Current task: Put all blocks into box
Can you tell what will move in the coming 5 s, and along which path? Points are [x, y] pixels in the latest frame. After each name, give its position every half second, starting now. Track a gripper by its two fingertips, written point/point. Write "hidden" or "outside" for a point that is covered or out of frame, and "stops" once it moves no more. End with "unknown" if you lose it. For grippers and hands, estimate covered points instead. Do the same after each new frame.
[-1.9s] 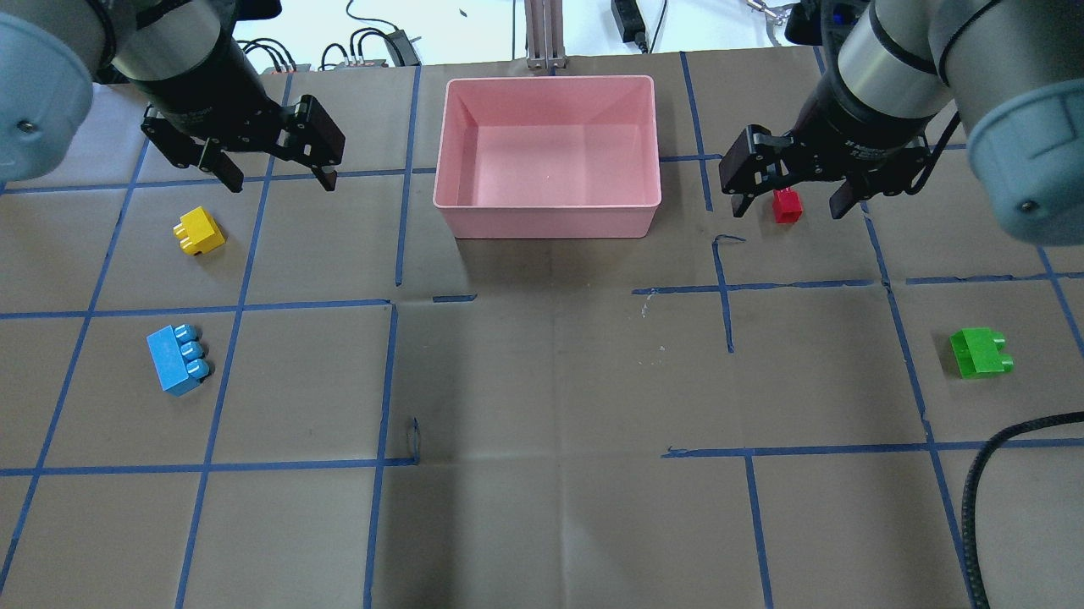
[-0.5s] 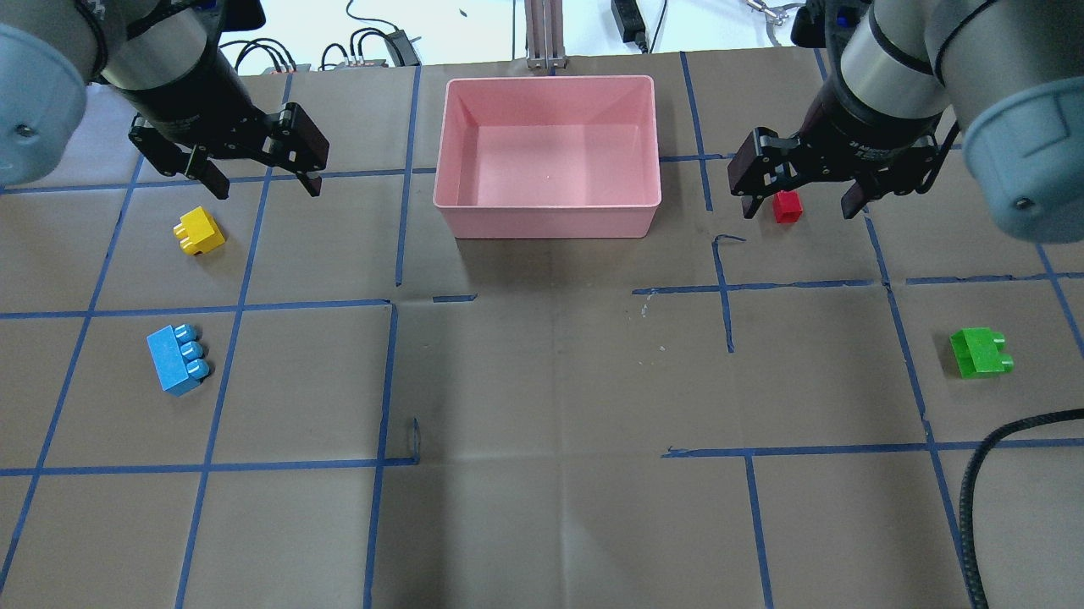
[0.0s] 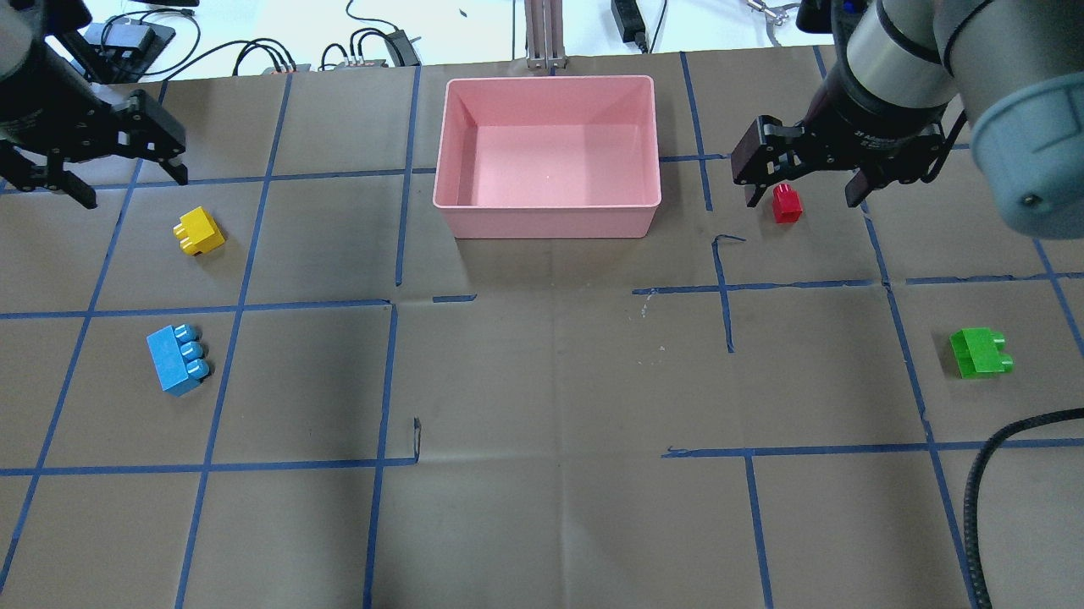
robot's left gripper: [98, 203]/[182, 180] outside/[51, 218] outside/[62, 264] [76, 336]/[134, 294] [118, 348]/[171, 305] [142, 346]/[192, 306] [153, 355]/[202, 315] [162, 366]/[210, 327] [161, 367]/[210, 328] [163, 369]/[204, 336] [172, 366]/[203, 339]
robot's right gripper: [751, 200]/[843, 201] [772, 220]/[860, 221] [879, 220]/[961, 213] [942, 232]/[1016, 218] [965, 247]/[1033, 236] [961, 290]/[1025, 286] [961, 314]/[1024, 312] [952, 328]/[1015, 327] [949, 337]/[1011, 336] [951, 347]/[1013, 346] [955, 354]/[1017, 353]

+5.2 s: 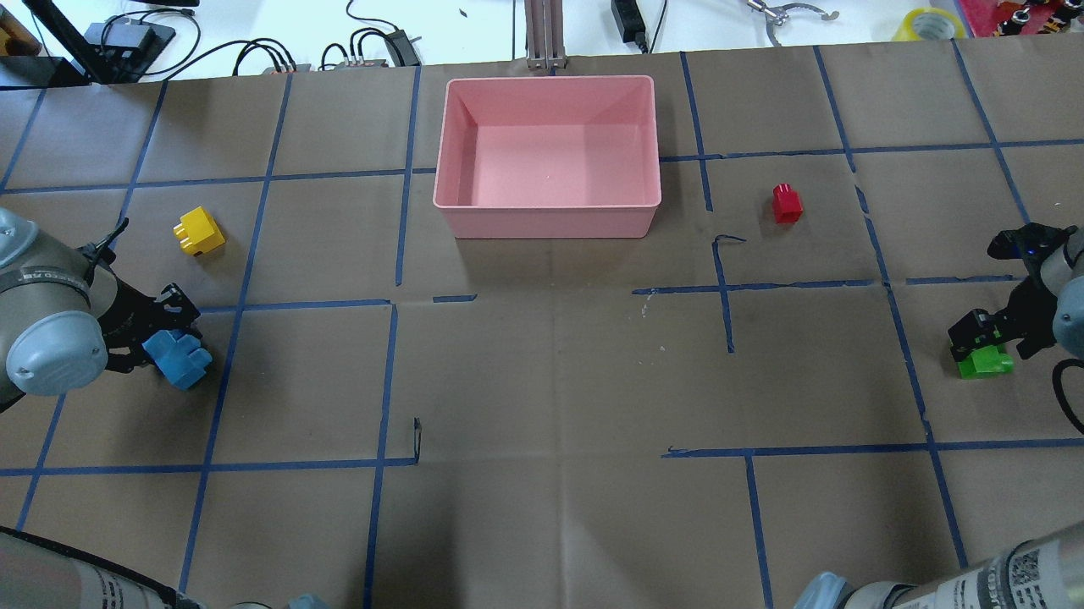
blue block: [176, 357] [136, 298] [132, 197] [219, 138] [356, 126] [477, 118] [494, 141] [488, 162] stops
green block: [981, 352] [984, 353] [992, 350] [1009, 310] [1032, 245] [1038, 184] [936, 149] [824, 135] [688, 123] [596, 121] [563, 123]
robot's left gripper: [167, 360]/[199, 334] [126, 308]/[160, 283] [107, 201]/[146, 177] [211, 116]/[254, 99] [370, 97]/[409, 84] [462, 114]/[499, 104] [474, 122]/[514, 114] [449, 88]/[507, 75] [319, 50]/[384, 32] [159, 76]/[222, 53] [115, 138]/[171, 109]
robot's right gripper: [957, 356]/[1019, 354] [964, 359]/[1006, 358] [966, 357]/[1008, 356] [996, 324]/[1041, 322] [1047, 252]/outside [1011, 183]/[1061, 182] [905, 147]/[953, 150] [797, 134]/[842, 142] [663, 120]/[704, 136] [571, 109]/[608, 127] [543, 117]/[581, 137]

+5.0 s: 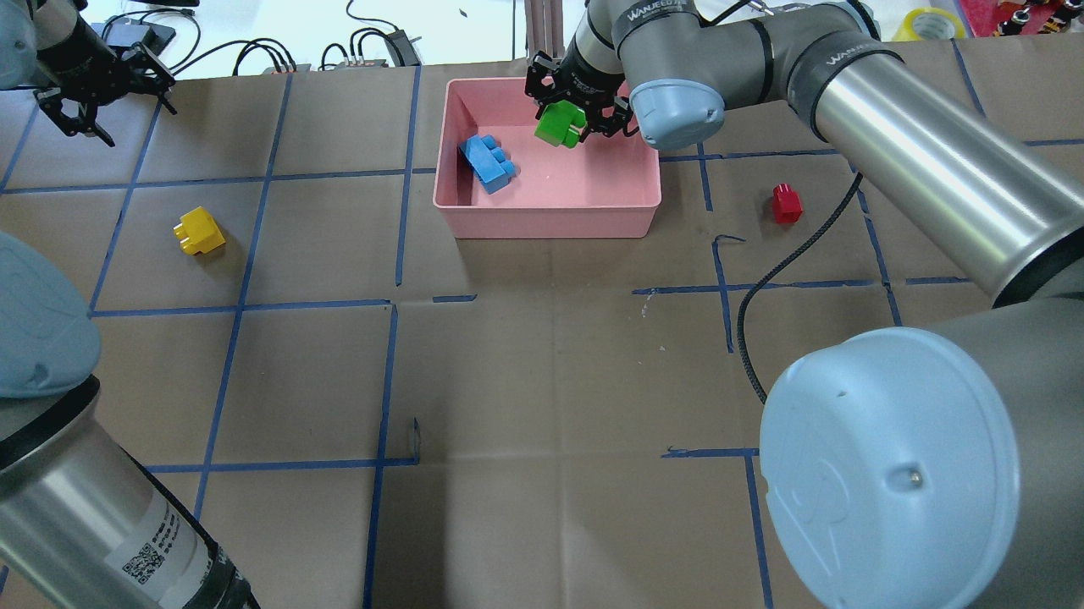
green block: [561, 124] [556, 144] [551, 165] [549, 174] stops
yellow block: [198, 232] [198, 232] [198, 232] [198, 232] [198, 232] [198, 232] [197, 233] [186, 218] [160, 180] [219, 102] [347, 74]
robot's left gripper: [115, 143]/[171, 113] [147, 207]/[199, 179] [168, 237]/[217, 208] [164, 246]/[212, 216] [172, 246]/[219, 216] [177, 247]/[219, 220] [184, 248]/[216, 228] [175, 238]/[208, 218] [138, 182]/[175, 164] [214, 102]/[252, 92] [377, 64]/[416, 54]
robot's right gripper: [542, 116]/[581, 137] [536, 108]/[591, 136] [597, 107]/[658, 121] [712, 120]/[778, 119] [753, 165]/[814, 160] [764, 197]/[821, 191] [764, 205]/[819, 200] [769, 210]/[824, 205] [768, 213]/[821, 208] [773, 215]/[806, 212] [777, 210]/[797, 208]

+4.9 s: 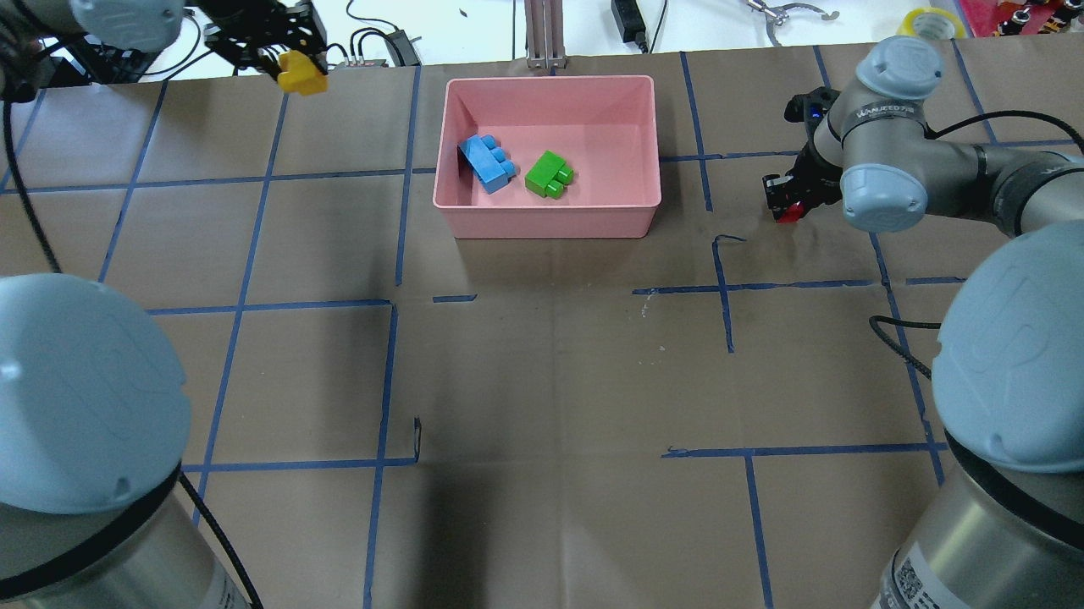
yellow block: [300, 73] [469, 78] [523, 131] [527, 143] stops
red block: [789, 205] [797, 184] [813, 164] [824, 148] [751, 120] [630, 106] [575, 108] [573, 160] [586, 213] stops
robot's left gripper: [332, 69]/[371, 60] [464, 89]/[502, 80] [502, 123]/[540, 116] [454, 85]/[512, 71] [327, 59]/[392, 41] [266, 116]/[339, 100] [237, 158]/[321, 145] [245, 161]/[331, 155] [240, 165]/[325, 157] [241, 168]/[321, 158] [232, 186]/[313, 174]
robot's right gripper: [777, 213]/[797, 212] [784, 190]/[805, 189] [798, 174]/[820, 172] [808, 156]/[832, 154] [739, 128]/[764, 130] [609, 111]/[632, 119] [553, 117]/[575, 125] [542, 112]/[586, 127] [548, 113]/[610, 129] [601, 136]/[673, 140] [663, 197]/[751, 191]

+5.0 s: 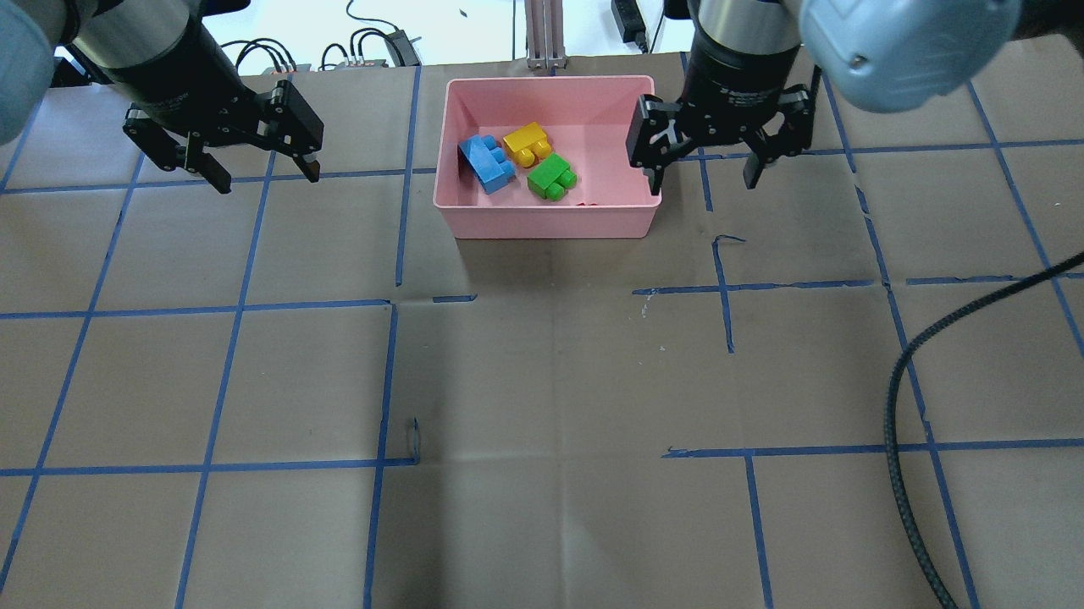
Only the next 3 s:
robot's right gripper: [668, 204]/[758, 197] [751, 291]/[854, 287] [784, 308]/[887, 311] [778, 238]/[878, 239] [757, 245]/[856, 245] [747, 256]/[844, 254] [746, 255]/[842, 253]

